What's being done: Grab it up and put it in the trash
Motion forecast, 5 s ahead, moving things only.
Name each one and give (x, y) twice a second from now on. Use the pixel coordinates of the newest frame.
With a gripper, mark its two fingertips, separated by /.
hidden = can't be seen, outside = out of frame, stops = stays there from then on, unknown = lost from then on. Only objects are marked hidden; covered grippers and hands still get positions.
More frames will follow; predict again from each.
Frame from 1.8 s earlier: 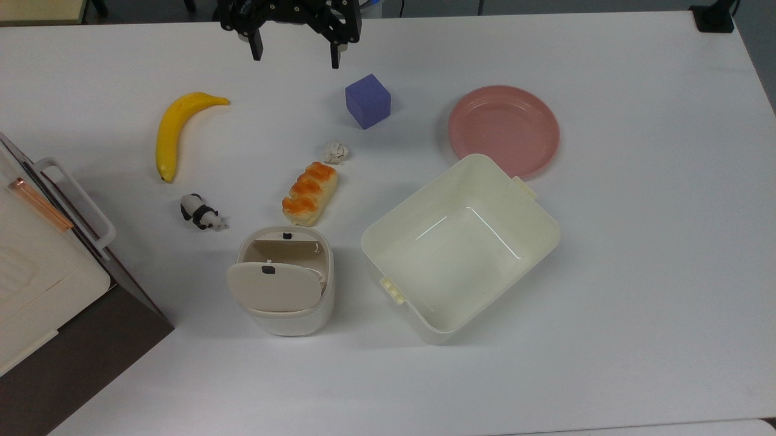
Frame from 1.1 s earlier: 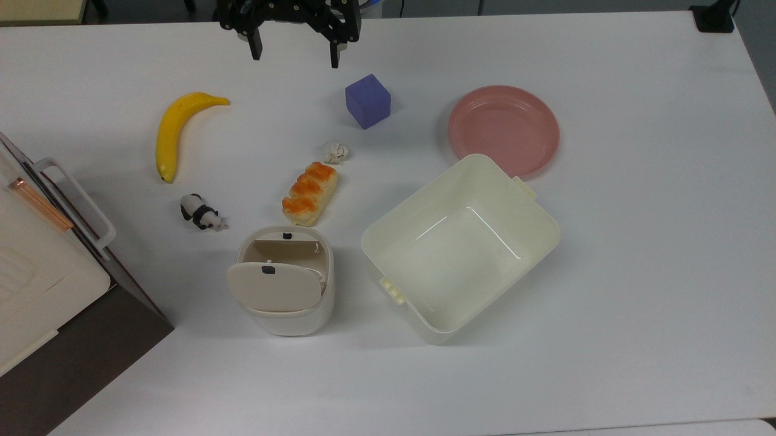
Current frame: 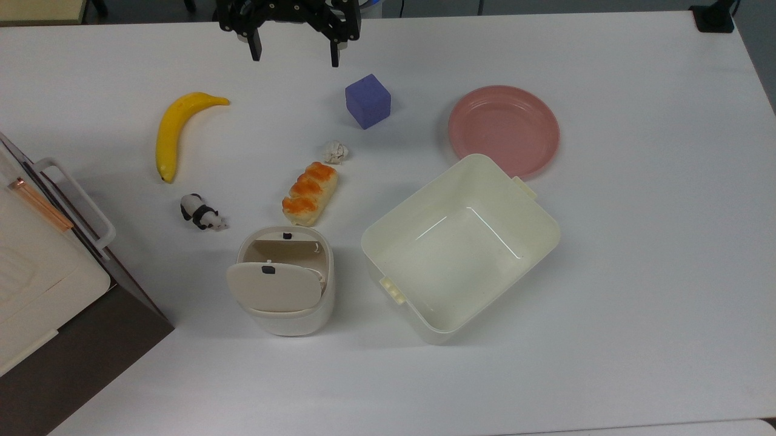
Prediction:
gripper: (261, 56)/(332, 61) (261, 56)/(332, 61) (261, 57)/(332, 62) (266, 63)/(335, 66) (268, 65)/(336, 67) (274, 71)/(339, 73) (297, 83)/(354, 82) (303, 107)/(354, 104) (310, 132)/(358, 129) (314, 139)/(360, 134) (310, 139)/(356, 134)

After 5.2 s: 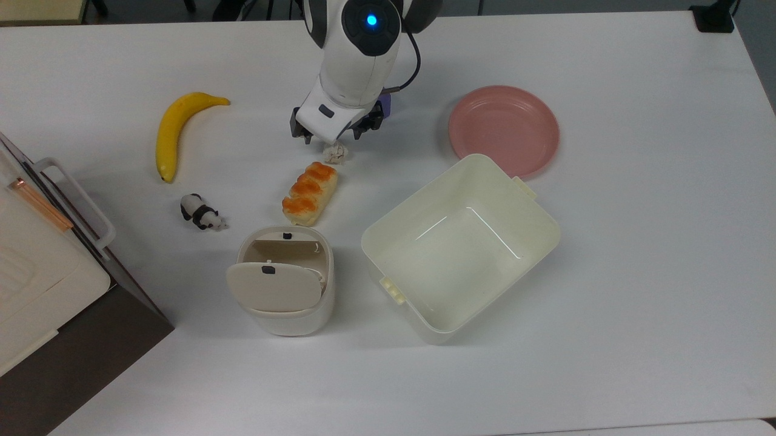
crumpled white paper ball: (336, 153) (336, 153) (336, 153) (336, 153) (336, 153) (336, 153) (335, 154) (332, 146) (309, 165) (292, 216) (274, 248)
gripper: (309, 139)/(354, 135) (310, 141)/(355, 137) (312, 151)/(357, 146) (317, 153)/(352, 149) (318, 154)/(350, 150) (324, 154)/(344, 151) (329, 155)/(337, 155) (326, 146)/(336, 146) (302, 164)/(313, 164) (289, 215)/(300, 215) (270, 247)/(283, 249)

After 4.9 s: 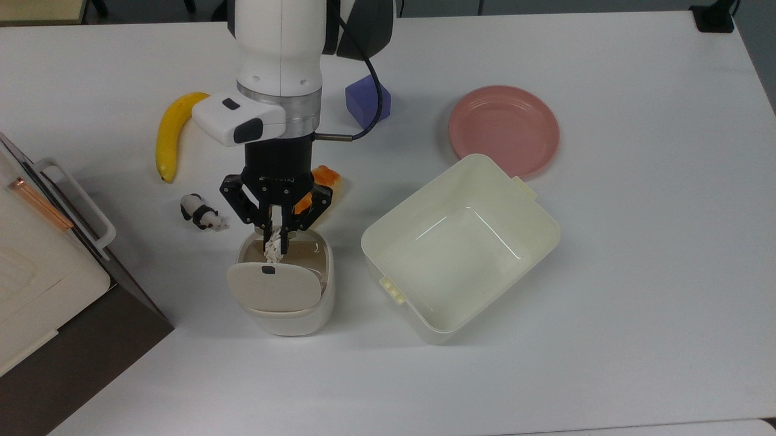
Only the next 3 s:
gripper: (271, 246)/(284, 247) (247, 242)/(305, 249) (247, 192)/(311, 199) (247, 114)/(316, 123) (249, 65)/(320, 72) (244, 52)/(314, 58) (246, 54)/(317, 58)

